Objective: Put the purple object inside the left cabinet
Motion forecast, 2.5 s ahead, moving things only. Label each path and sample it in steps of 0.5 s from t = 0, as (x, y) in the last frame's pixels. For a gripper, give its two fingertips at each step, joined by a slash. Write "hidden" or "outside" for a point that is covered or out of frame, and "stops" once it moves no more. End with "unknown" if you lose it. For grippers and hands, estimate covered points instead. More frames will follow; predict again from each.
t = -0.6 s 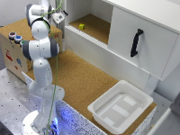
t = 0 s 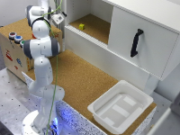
robot gripper: (49, 38)/(43, 33) (47, 39)/(41, 34) (45, 38)/(42, 36) (47, 36)/(45, 34) (50, 33)/(48, 30) (58, 36)/(57, 34)

